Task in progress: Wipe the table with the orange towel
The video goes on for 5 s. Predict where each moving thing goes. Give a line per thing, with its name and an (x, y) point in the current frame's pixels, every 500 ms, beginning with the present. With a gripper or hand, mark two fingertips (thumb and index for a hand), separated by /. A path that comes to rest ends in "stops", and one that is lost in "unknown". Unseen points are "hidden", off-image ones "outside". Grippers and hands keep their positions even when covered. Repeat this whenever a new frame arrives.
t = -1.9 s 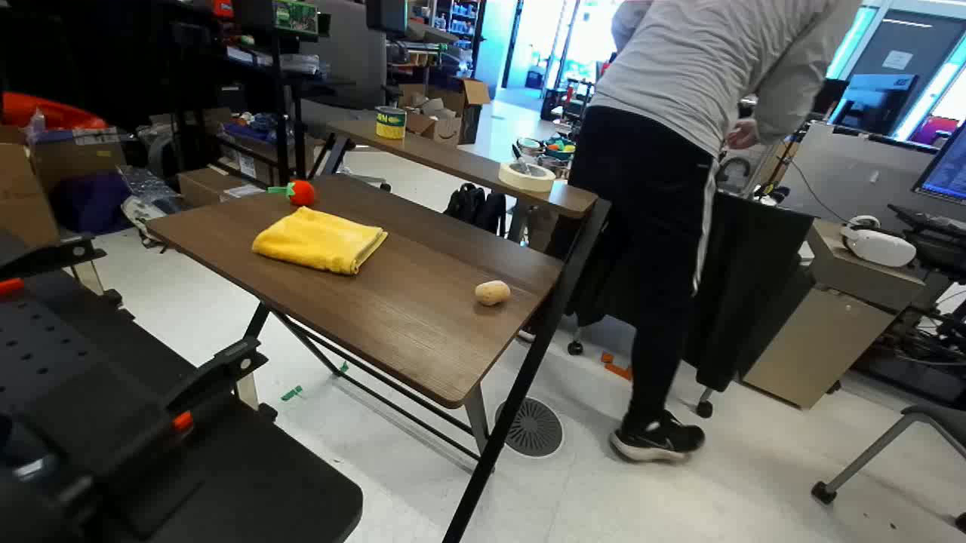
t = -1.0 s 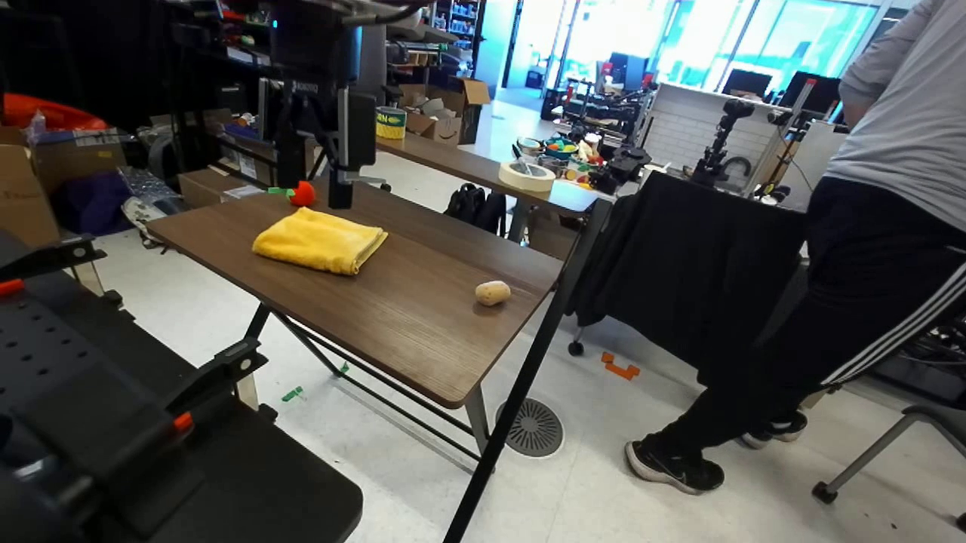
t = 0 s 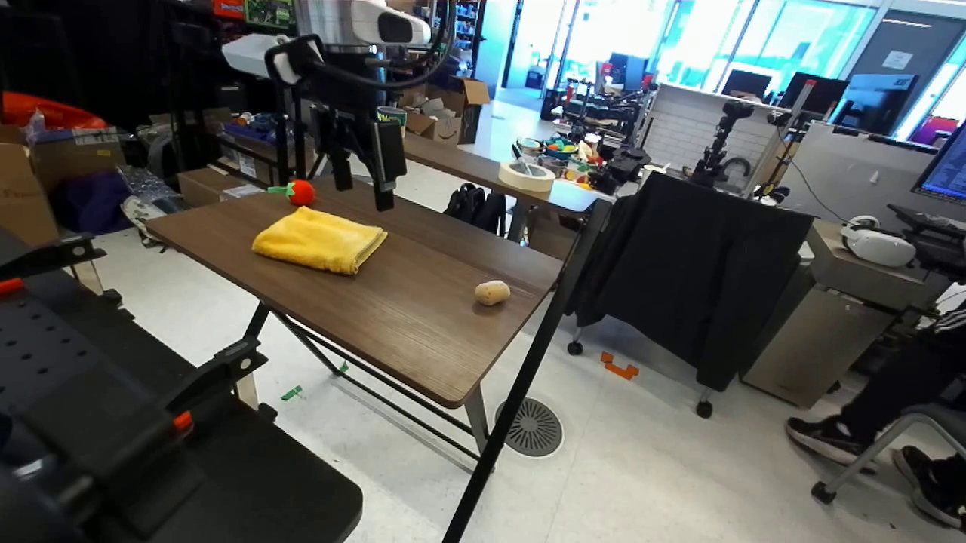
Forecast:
yellow-orange folded towel: (318, 240) (318, 240) (318, 240) (320, 246) (322, 253) (326, 261) (356, 291) (377, 313) (324, 271) (340, 283) (340, 281)
gripper: (386, 209)/(349, 191) (368, 214)/(337, 195) (350, 239)/(323, 222) (356, 253)/(329, 236) (324, 262)/(293, 244) (304, 241)/(271, 230) (405, 313)/(378, 302) (422, 338)/(400, 321) (327, 266)/(305, 246) (300, 273)/(279, 249) (363, 309)/(347, 284)

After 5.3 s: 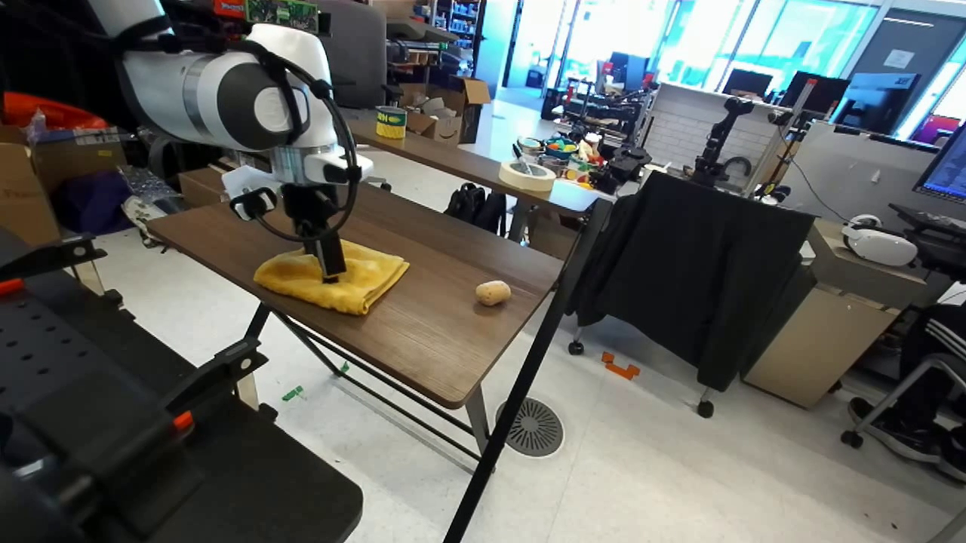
yellow-orange folded towel: (332, 275) (275, 243) (268, 240) (238, 229) (297, 248) (340, 261) (365, 253) (386, 255) (380, 253) (389, 256) (433, 267)
gripper: (331, 290)/(314, 267) (280, 261)/(259, 243) (278, 260)/(257, 242) (232, 245)/(204, 228) (318, 272)/(298, 257) (339, 277)/(324, 260) (364, 268)/(357, 252) (385, 273)/(380, 255) (373, 267)/(357, 247) (382, 261)/(360, 240) (432, 289)/(418, 267)

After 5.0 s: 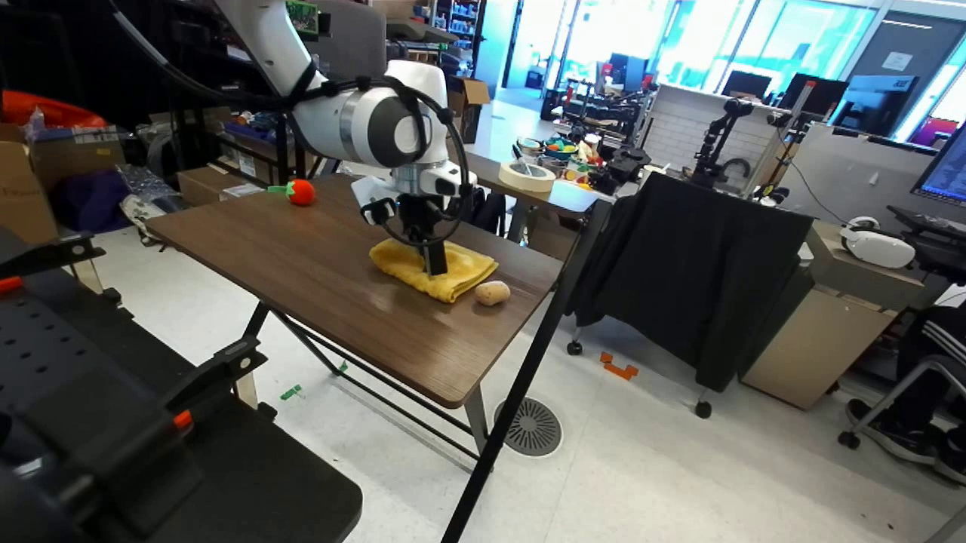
yellow-orange folded towel: (433, 267) (487, 275) (449, 244) (405, 223) (428, 235) (450, 250) (403, 239) (388, 253) (361, 251) (334, 249) (274, 244)
tan toy potato: (492, 293) (516, 303) stops
gripper: (432, 289)/(418, 267) (479, 301)/(478, 275) (437, 265)/(443, 241) (375, 236)/(382, 213) (422, 260)/(431, 236) (443, 276)/(447, 254) (387, 255)/(381, 236) (396, 273)/(384, 259) (400, 278)/(387, 265) (361, 271)/(339, 257) (277, 265)/(243, 250)

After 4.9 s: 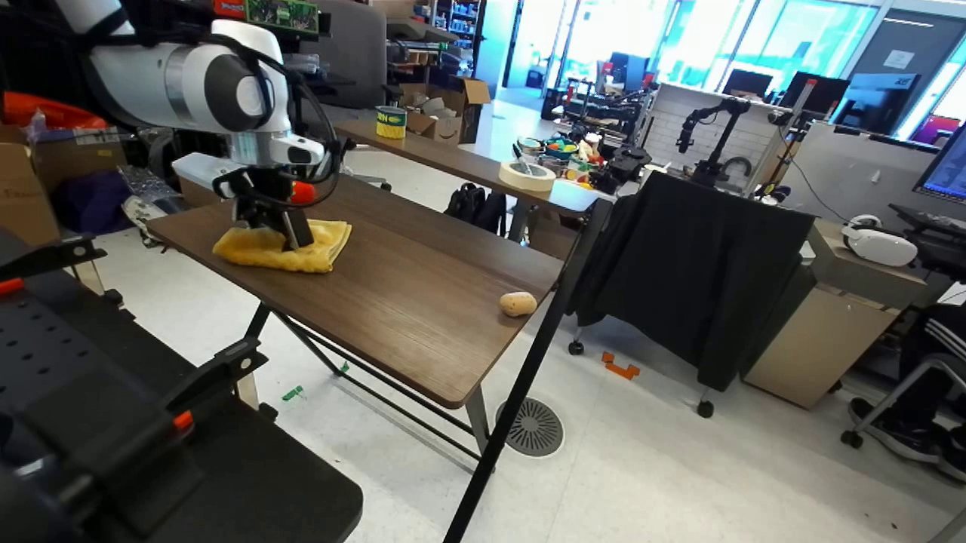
yellow-orange folded towel: (282, 244) (317, 265) (392, 298) (406, 310) (299, 262) (263, 241) (263, 233) stops
tan toy potato: (518, 303) (518, 303) (522, 326) (532, 381) (526, 399) (527, 390) (531, 381) stops
human hand: outside outside outside outside outside outside outside outside outside (945, 339)/(937, 350) (909, 346)/(900, 358)
gripper: (293, 265)/(262, 250) (324, 276)/(294, 264) (426, 326)/(402, 311) (408, 319)/(386, 305) (300, 272)/(272, 259) (261, 255)/(225, 240) (296, 171)/(262, 152) (327, 174)/(298, 156) (330, 200)/(304, 184) (325, 199)/(301, 181) (327, 217)/(308, 200)

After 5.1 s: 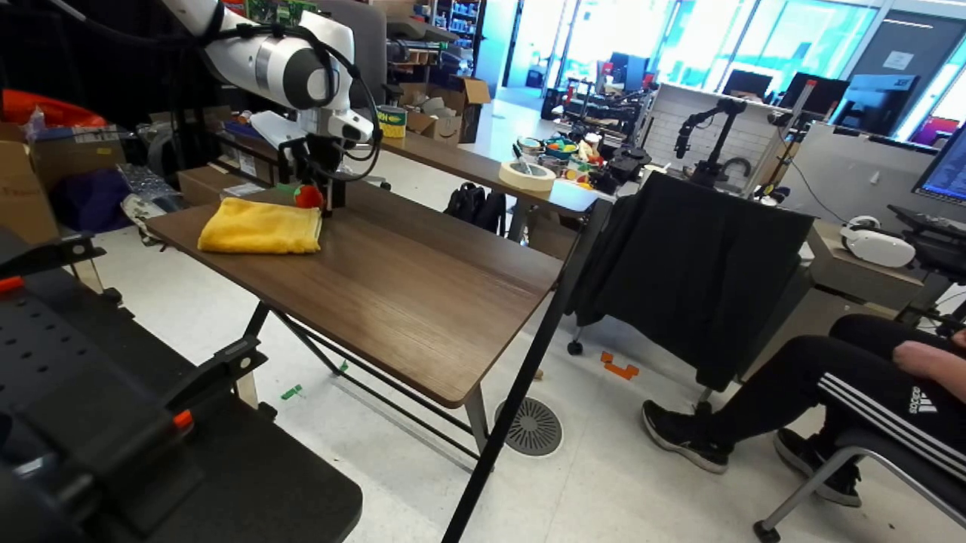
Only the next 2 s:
tan toy potato: (534, 374) (534, 374) (534, 374) (535, 375) (558, 385)
red plush radish with green top: (306, 196) (333, 197) (361, 197) (370, 233) hidden
human hand: (904, 347)/(895, 359) (754, 354)/(747, 366) (603, 362)/(599, 373) (544, 368)/(542, 378) (560, 378)/(559, 388)
gripper: (327, 220)/(310, 204) (322, 213)/(319, 210) (347, 203)/(347, 202) (439, 251)/(439, 251) (460, 279)/(460, 279)

